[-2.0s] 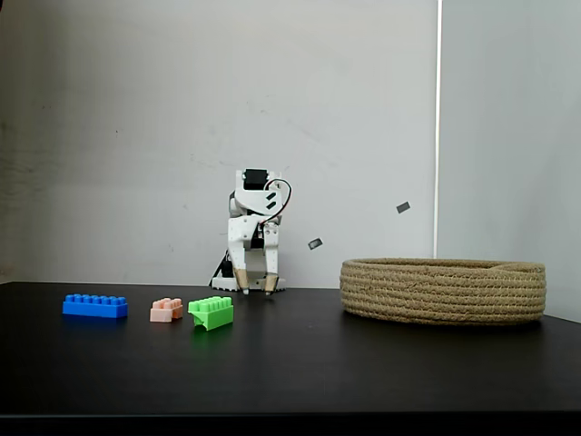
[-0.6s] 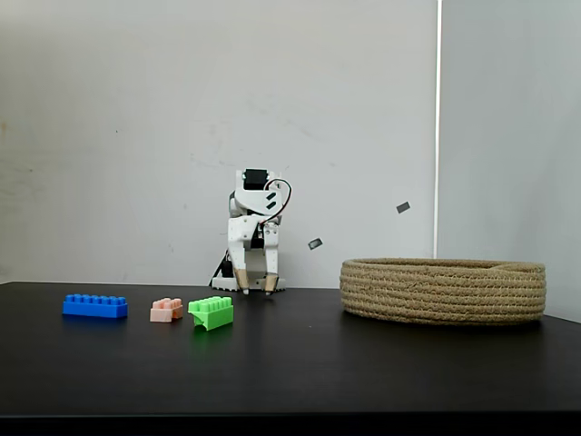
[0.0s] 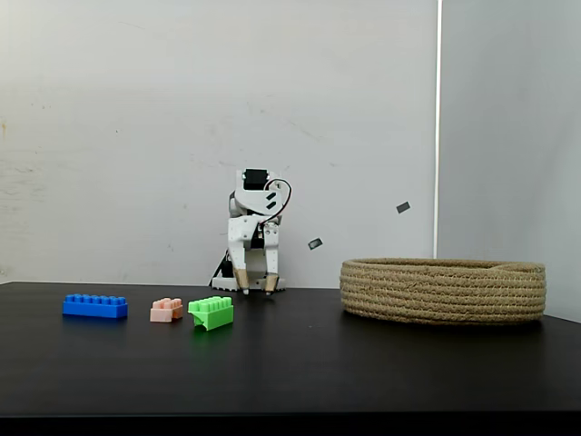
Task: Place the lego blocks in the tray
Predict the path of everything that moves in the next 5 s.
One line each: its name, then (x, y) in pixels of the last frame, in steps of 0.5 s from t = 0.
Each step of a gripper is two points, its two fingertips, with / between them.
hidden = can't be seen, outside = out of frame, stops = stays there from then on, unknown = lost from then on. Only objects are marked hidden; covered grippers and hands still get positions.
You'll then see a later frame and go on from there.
gripper: (249, 290)/(260, 290) (249, 289)/(249, 289) (251, 286)/(251, 286) (246, 264)/(263, 263) (227, 263)/(255, 262) (213, 279)/(244, 278) (226, 282)/(261, 280) (222, 291)/(260, 289) (206, 299)/(245, 297) (203, 308)/(243, 306) (202, 312)/(242, 310)

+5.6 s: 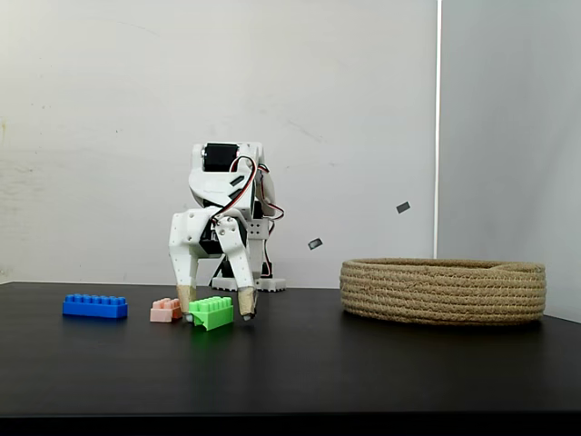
green lego block: (211, 312) (199, 312) (260, 245) hidden hidden hidden hidden hidden hidden hidden hidden
gripper: (200, 325)/(235, 324) (201, 323)/(211, 323) (258, 262)/(268, 261) (393, 212)/(401, 211) (385, 223)/(423, 216) (252, 211)/(298, 208) (161, 266)/(204, 266) (152, 289)/(195, 290) (149, 305)/(190, 306) (159, 313)/(197, 314) (167, 317)/(186, 317)

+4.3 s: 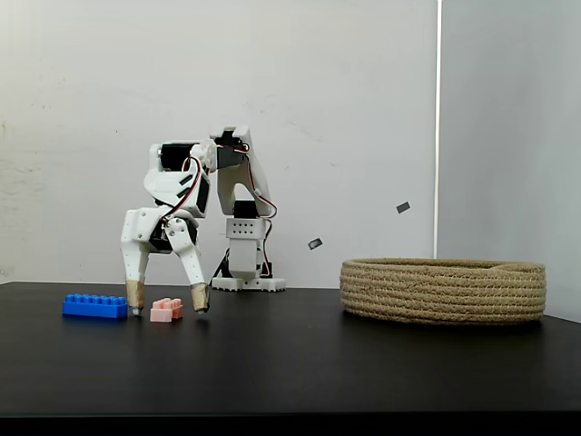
pink lego block: (166, 310) (167, 310) (175, 301) hidden hidden hidden hidden hidden hidden hidden hidden
gripper: (149, 314)/(188, 315) (163, 317)/(194, 318) (167, 317)/(177, 317) (270, 248)/(281, 247) (384, 217)/(393, 215) (321, 216)/(363, 211) (136, 239)/(175, 244) (94, 254)/(121, 253) (95, 274)/(97, 269) (118, 291)/(117, 287) (112, 289)/(110, 284)

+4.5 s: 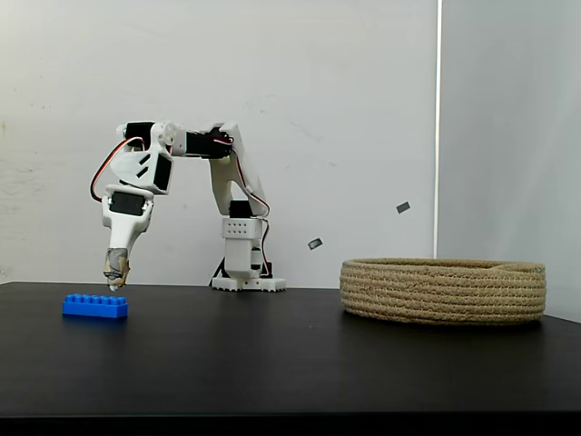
blue lego block: (94, 306) (94, 306) (94, 306) (94, 306) (94, 306) (94, 306) (94, 306) (94, 306) (94, 305) (94, 304) (161, 240)
gripper: (118, 291)/(117, 287) (112, 289)/(110, 284) (97, 294)/(92, 288) (100, 303)/(94, 299) (90, 298)/(94, 293) (98, 298)/(118, 296) (97, 298)/(107, 295) (100, 306)/(101, 303) (100, 316)/(99, 314) (100, 315)/(100, 315) (145, 266)/(149, 265)

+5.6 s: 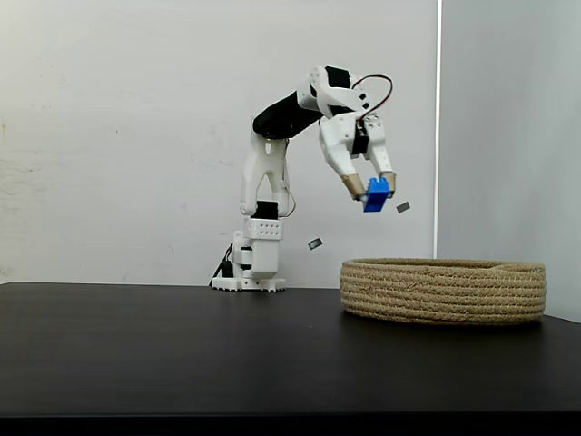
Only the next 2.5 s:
gripper: (361, 203)/(371, 200) (376, 205)/(413, 196) (256, 239)/(256, 239) (249, 279)/(249, 279) (250, 289)/(251, 289) (255, 289)/(255, 289)

